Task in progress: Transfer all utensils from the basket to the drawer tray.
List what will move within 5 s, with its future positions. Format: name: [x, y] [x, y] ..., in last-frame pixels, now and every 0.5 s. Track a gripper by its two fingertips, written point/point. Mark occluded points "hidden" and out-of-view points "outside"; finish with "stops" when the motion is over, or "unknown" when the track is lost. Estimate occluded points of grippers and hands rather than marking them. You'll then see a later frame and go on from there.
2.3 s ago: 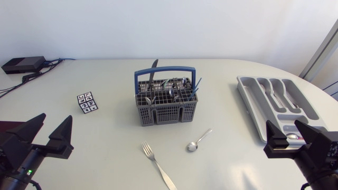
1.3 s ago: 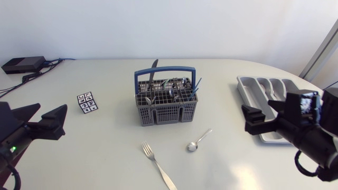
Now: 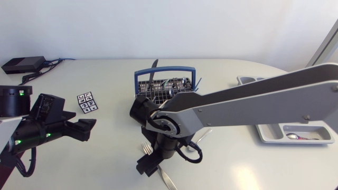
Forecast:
silver fork: [160, 167] [160, 167] [160, 167] [160, 165] [187, 145] [245, 121] [280, 102] [286, 93] [286, 93] [281, 95] [277, 96]
robot's left gripper: [76, 114]/[98, 121] [78, 113]/[99, 121] [79, 113]/[100, 121] [80, 114]/[101, 122] [82, 115]/[103, 124] [84, 115]/[105, 124] [86, 114]/[107, 124] [88, 113]/[109, 125] stops
robot's right gripper: [151, 170]/[169, 155] [155, 168]/[165, 159] [155, 167]/[160, 162] [157, 166]/[157, 165] [171, 143]/[172, 143] [242, 115]/[242, 114] [278, 100]/[279, 100] [284, 92]/[284, 92] [283, 92]/[284, 92] [271, 97]/[285, 96] [237, 115]/[246, 102]

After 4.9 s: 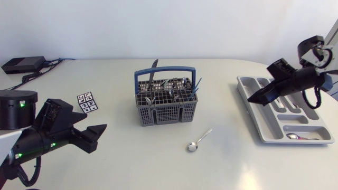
small silver spoon: [199, 140] [199, 140] [199, 140] [200, 141] [222, 139] [255, 133] [288, 128] [304, 129] [303, 134] stops
robot's left gripper: [87, 115]/[108, 127] [89, 116]/[110, 128] [89, 116]/[110, 128] [90, 117]/[111, 129] [91, 117]/[111, 129] [91, 117]/[111, 129] [99, 112]/[118, 125] [100, 109]/[121, 121] [103, 106]/[123, 118] [113, 85]/[132, 99] [136, 80]/[144, 106]
robot's right gripper: [246, 103]/[259, 94] [219, 141]/[216, 119] [208, 152]/[200, 135] [204, 146]/[201, 140] [206, 146]/[205, 145] [228, 136]/[228, 135] [286, 130]/[286, 129] [306, 131]/[306, 131] [305, 136]/[298, 121] [263, 143]/[255, 122] [231, 150]/[223, 126]

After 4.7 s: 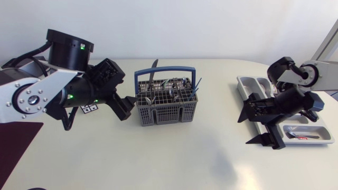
white plastic spoon: [151, 107] [151, 107] [151, 107] [152, 107] [152, 107] [148, 90] [159, 83] [181, 98] [187, 99] [187, 96] [185, 96]
robot's left gripper: [123, 81]/[138, 100] [141, 82]/[144, 108] [149, 87]/[146, 103] [149, 95]/[148, 99] [150, 97]/[150, 97] [144, 78]/[144, 78] [147, 69]/[147, 69] [174, 90]/[174, 90] [179, 86]/[179, 86] stops
robot's right gripper: [248, 146]/[239, 124] [221, 150]/[214, 126] [213, 149]/[207, 125] [213, 149]/[207, 125] [215, 155]/[208, 131] [216, 152]/[209, 127] [212, 141]/[212, 114] [199, 122]/[207, 97] [183, 109]/[192, 93] [184, 98]/[187, 93] [184, 97]/[185, 96]

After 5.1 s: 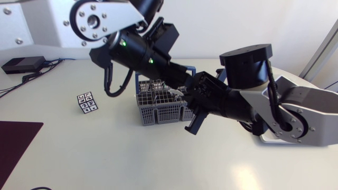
white plastic spoon: [184, 96] [214, 111] [278, 125] [289, 129] [300, 132] [305, 134] stops
robot's left gripper: [182, 79]/[182, 79] [169, 42]/[169, 42] [158, 77]/[158, 77] [155, 91]/[155, 91] [155, 91]/[155, 91] [156, 94]/[156, 94] [158, 96]/[158, 96] [153, 98]/[153, 98] [153, 97]/[153, 97] [151, 92]/[151, 92] [142, 85]/[142, 85]
robot's right gripper: [183, 98]/[183, 97] [209, 115]/[210, 114] [269, 127]/[269, 126] [300, 134]/[300, 133] [305, 138]/[303, 130] [289, 137]/[289, 118] [268, 143]/[269, 122] [261, 145]/[262, 123] [258, 148]/[259, 125] [256, 150]/[256, 127] [252, 150]/[252, 127]

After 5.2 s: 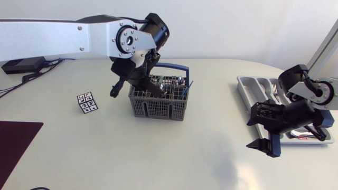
silver spoon with wide handle: hidden hidden hidden [137, 75] [159, 87] [169, 93] [169, 96] [177, 102] [206, 109] [244, 110] [272, 116]
thin blue stick: [183, 96] [179, 96] [174, 97] [174, 97] [174, 97] hidden hidden hidden [174, 97] stops
robot's left gripper: [137, 82]/[137, 82] [131, 80]/[132, 80] [121, 74]/[121, 74] [124, 61]/[125, 61] [152, 78]/[152, 78] [158, 83]/[159, 84] [159, 84]/[159, 85] [154, 75]/[165, 77] [120, 61]/[133, 64] [132, 82]/[136, 83] [130, 85]/[134, 86]
robot's right gripper: [247, 149]/[248, 126] [208, 135]/[212, 111] [172, 134]/[179, 111] [166, 114]/[176, 88] [168, 102]/[178, 80] [165, 99]/[170, 89] [167, 95]/[168, 93] [167, 103]/[167, 102] [201, 105]/[202, 104] [240, 110]/[241, 109] [265, 117]/[265, 116]

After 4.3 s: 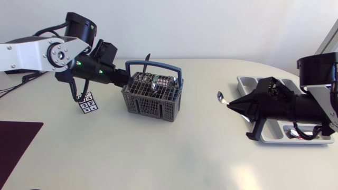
silver spoon with wide handle: [233, 107] [261, 114] [288, 120] [307, 131] [305, 133] stops
gray cutlery basket with blue handle: [153, 93] [153, 93] [153, 93] [153, 93] [153, 93] [153, 93] [153, 93] [159, 93] [161, 93] stops
thin blue stick: [174, 97] [174, 97] [174, 97] [174, 97] [174, 97] [174, 97] [174, 97] [182, 95] [184, 95] [185, 95] [188, 91]
robot's left gripper: [127, 79]/[133, 80] [133, 88]/[136, 89] [124, 69]/[132, 71] [124, 75]/[132, 78] [113, 75]/[121, 78] [110, 88]/[118, 89] [115, 89]/[122, 91] [126, 94]/[132, 96] stops
robot's right gripper: [226, 107]/[226, 106] [255, 115]/[255, 114] [281, 123]/[281, 122] [301, 132]/[301, 132] [302, 142]/[299, 126] [241, 126]/[243, 106] [190, 107]/[198, 91] [185, 94]/[192, 86] [189, 90]/[195, 84] [188, 89]/[189, 87] [189, 85]/[189, 85]

